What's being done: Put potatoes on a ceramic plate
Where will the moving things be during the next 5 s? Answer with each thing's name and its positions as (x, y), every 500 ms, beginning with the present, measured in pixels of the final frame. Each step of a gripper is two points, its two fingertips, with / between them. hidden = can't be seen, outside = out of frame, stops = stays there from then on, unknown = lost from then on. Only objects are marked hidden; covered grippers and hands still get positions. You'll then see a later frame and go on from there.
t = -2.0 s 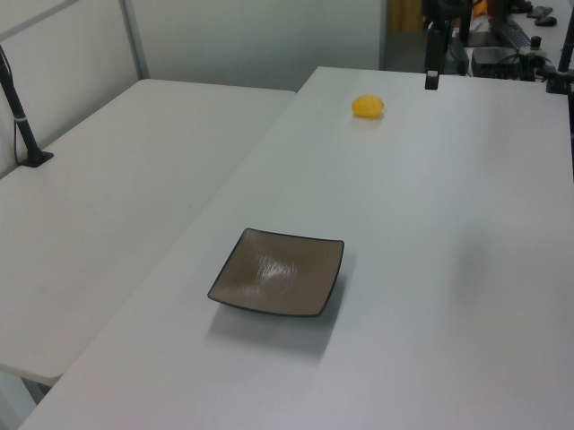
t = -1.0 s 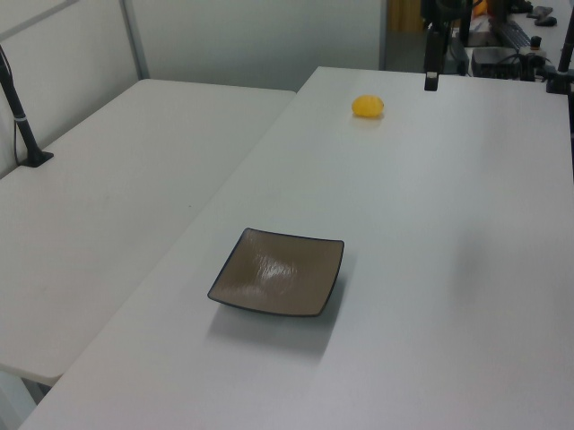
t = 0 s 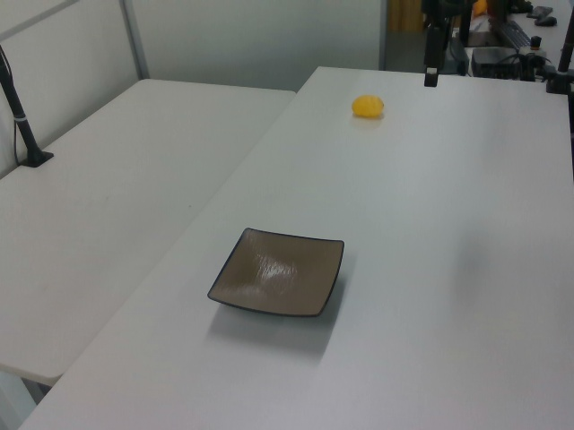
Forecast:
yellow potato: (368, 107) (368, 107) (368, 107) (368, 107) (368, 107) (368, 107) (368, 107) (368, 107) (366, 108) (361, 95) (352, 67)
gripper: (437, 71)/(430, 87) (433, 66)/(430, 82) (416, 63)/(410, 79) (401, 49)/(388, 66) (390, 50)/(374, 66) (382, 60)/(365, 76) (379, 80)/(362, 95) (378, 95)/(361, 110) (374, 103)/(361, 115) (369, 99)/(358, 109) (358, 65)/(346, 75)

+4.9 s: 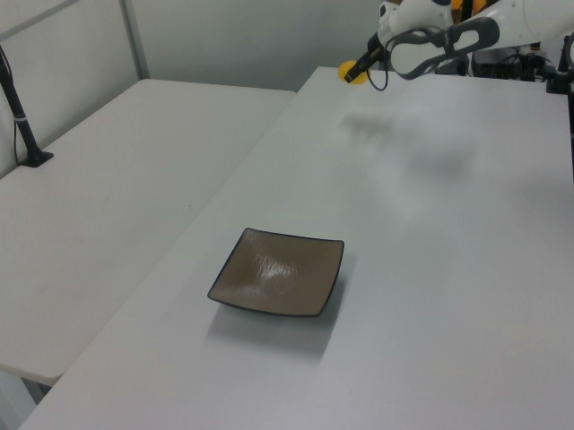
yellow potato: (353, 73) (346, 41) (354, 42) (361, 62) (342, 119) (310, 182) (289, 235) (284, 266) (287, 273) stops
gripper: (359, 70)/(348, 80) (351, 40)/(341, 50) (358, 41)/(351, 50) (362, 64)/(357, 73) (346, 118)/(338, 129) (315, 180)/(304, 195) (293, 230)/(282, 247) (287, 262)/(278, 281) (289, 251)/(276, 279) (305, 196)/(289, 222) (371, 126)/(351, 151)

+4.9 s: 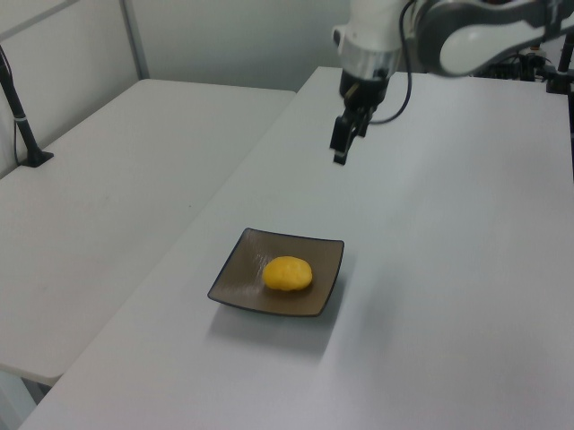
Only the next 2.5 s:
gripper: (359, 137)/(340, 163) (424, 81)/(399, 100) (443, 68)/(423, 82) (442, 60)/(432, 75) (439, 66)/(432, 81) (439, 64)/(431, 79)

